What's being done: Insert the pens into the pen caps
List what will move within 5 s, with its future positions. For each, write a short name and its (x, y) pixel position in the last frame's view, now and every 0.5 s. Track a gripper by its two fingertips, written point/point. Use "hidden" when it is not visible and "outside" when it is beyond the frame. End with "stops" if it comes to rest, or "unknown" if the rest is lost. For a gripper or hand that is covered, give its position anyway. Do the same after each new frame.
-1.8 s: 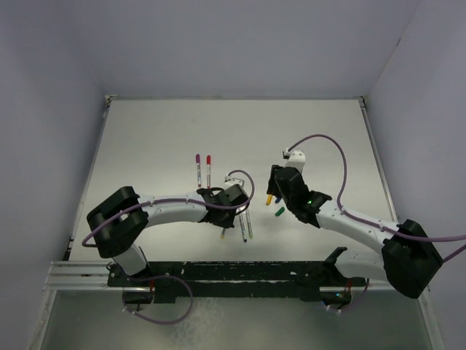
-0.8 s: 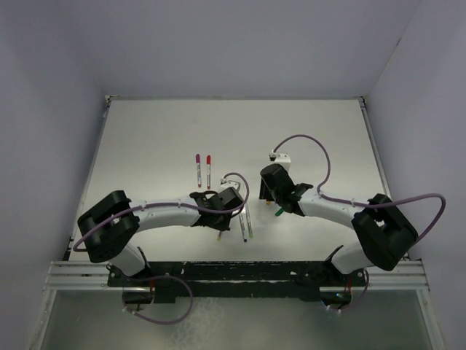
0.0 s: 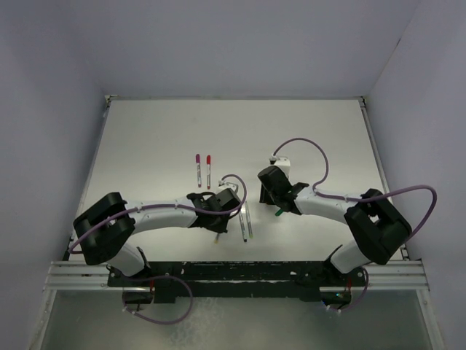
white pen with yellow end: (223, 225) (223, 224) (223, 224) (223, 224) (233, 209) (245, 194) (250, 190) stops
yellow pen cap: hidden hidden hidden hidden (258, 171) (255, 164) (255, 160) stops
robot's left gripper: (222, 228)/(222, 228) (222, 226)/(222, 226) (222, 226)/(222, 226) (223, 225)/(223, 225) (230, 214)/(230, 214) (248, 195)/(248, 195) (250, 193)/(250, 193) stops
robot's right gripper: (264, 195)/(273, 195) (264, 195)/(274, 195) (266, 197)/(273, 197) (265, 198)/(267, 198) (259, 179)/(260, 179) (254, 163)/(255, 163) stops

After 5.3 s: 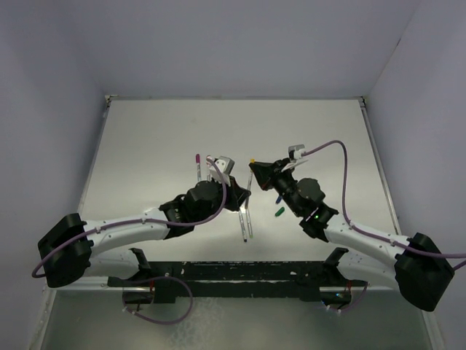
white pen with yellow end: (248, 190) (248, 186) (242, 175) (235, 164) (229, 154) (226, 162) (222, 169) (220, 172) (219, 173) hidden hidden
yellow pen cap: (252, 163) (250, 164) (242, 154) (235, 144) (228, 135) hidden hidden hidden hidden hidden hidden
robot's left gripper: (249, 191)/(249, 191) (249, 185)/(249, 185) (245, 184)/(245, 184) (241, 162)/(241, 162) (229, 156)/(229, 156) (228, 166)/(228, 166) (223, 172)/(223, 172) (220, 173)/(221, 173) (217, 174)/(221, 174) (220, 165)/(225, 166) (229, 202)/(235, 204)
robot's right gripper: (252, 162)/(253, 162) (248, 165)/(249, 164) (245, 166)/(246, 166) (239, 186)/(239, 186) (251, 182)/(252, 181) (268, 175)/(273, 174) (267, 177)/(273, 175) (267, 177)/(272, 176) (267, 177)/(271, 176) (266, 176)/(276, 174) (277, 178)/(295, 179)

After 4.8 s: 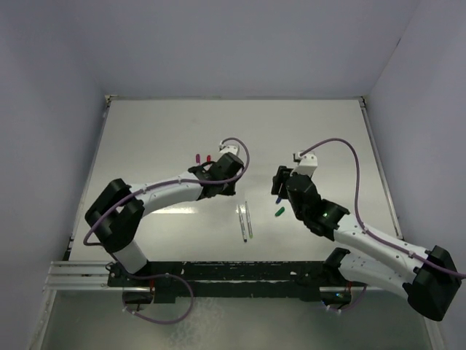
white pen with blue end: (242, 223) (242, 223) (242, 223) (242, 223) (235, 226) (230, 227) (226, 227) (223, 225) (221, 221) (224, 217) (229, 212)
robot's left gripper: (226, 187)/(232, 188) (230, 210)/(239, 212) (232, 216)/(243, 220) (233, 219)/(244, 222) (230, 224)/(236, 226) (229, 229)/(230, 230) (230, 229)/(230, 229) (222, 219)/(222, 219) stops
robot's right gripper: (274, 177)/(290, 177) (279, 177)/(297, 179) (280, 179)/(297, 181) (279, 179)/(296, 181) (279, 178)/(296, 180) (278, 178)/(295, 180) (279, 183)/(293, 185) (277, 187)/(291, 189) (276, 193)/(288, 195) (275, 194)/(284, 196) (279, 194)/(279, 194)

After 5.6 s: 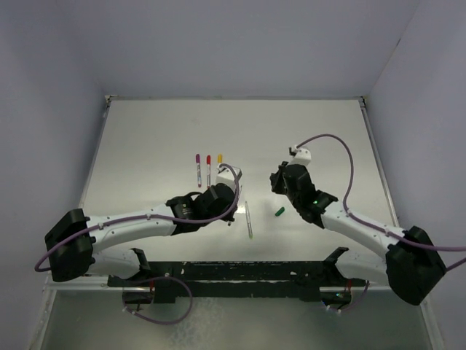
white pen with blue end: (235, 206) (244, 200) (250, 197) (256, 194) (256, 194) (256, 193) (255, 192) (252, 189) (249, 187) (247, 186) (242, 182)
blue pen cap: hidden (268, 170) (264, 167) (261, 164) (261, 165) (261, 165) (259, 169) (255, 171) (252, 170) (249, 170) (242, 166)
robot's left gripper: (236, 207)/(236, 207) (253, 197)/(253, 197) (256, 196)/(256, 196) (256, 196)/(256, 196) (256, 195)/(256, 195) (256, 194)/(256, 194) (256, 191)/(256, 191) (253, 189)/(253, 189) (250, 186)/(250, 186) (247, 185)/(247, 185) (242, 185)/(242, 185)
robot's right gripper: (273, 176)/(273, 176) (269, 162)/(269, 162) (263, 159)/(263, 159) (262, 161)/(262, 161) (262, 162)/(262, 162) (262, 163)/(262, 163) (259, 165)/(259, 165) (255, 171)/(255, 171) (252, 170)/(252, 170) (248, 169)/(248, 169) (243, 172)/(243, 172)

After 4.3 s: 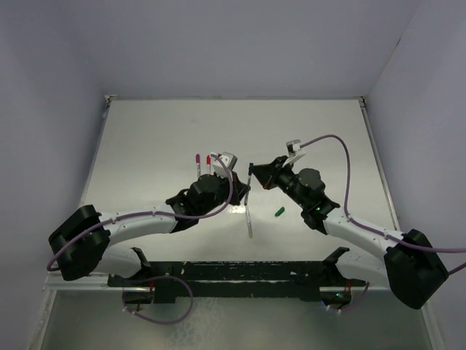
white pen with blue end: (248, 186) (244, 187) (239, 173) (237, 157) (237, 160) (232, 167) stops
blue pen cap: (250, 169) (246, 171) (239, 156) (235, 140) hidden hidden hidden hidden (232, 157) stops
robot's left gripper: (248, 184)/(248, 184) (244, 185)/(244, 185) (242, 157)/(242, 157) (237, 157)/(237, 157) (239, 160)/(239, 160) (233, 168)/(233, 168) (231, 172)/(235, 172) (229, 170)/(235, 170) (242, 186)/(249, 187) (245, 211)/(253, 214) (243, 217)/(252, 220)
robot's right gripper: (250, 169)/(250, 169) (245, 171)/(245, 171) (245, 199)/(245, 199) (257, 188)/(258, 188) (272, 182)/(280, 181) (273, 182)/(280, 182) (272, 183)/(280, 182) (273, 182)/(280, 182) (282, 187)/(294, 188) (283, 189)/(302, 195) (284, 189)/(303, 195)

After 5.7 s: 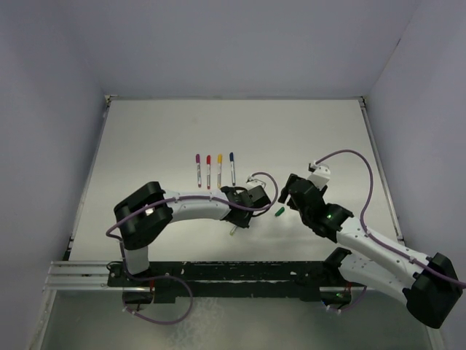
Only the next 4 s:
white pen with green end: (241, 219) (235, 216) (228, 212) (226, 212) (224, 211) (224, 211) (224, 211) (228, 207) (247, 199)
green pen cap: (280, 211) (280, 211) (280, 211) (279, 212) (278, 213) hidden hidden hidden (276, 169)
robot's left gripper: (237, 222)/(240, 223) (237, 223)/(237, 223) (227, 213)/(227, 213) (222, 212)/(222, 212) (222, 211)/(222, 211) (222, 210)/(222, 210) (222, 210)/(222, 210) (227, 207)/(227, 207) (246, 203)/(246, 203)
robot's right gripper: (283, 190)/(302, 195) (282, 196)/(295, 200) (278, 202)/(290, 206) (275, 206)/(285, 209) (274, 208)/(279, 209) (275, 212)/(279, 213) (276, 210)/(276, 210) (276, 204)/(276, 204) (276, 168)/(276, 168)

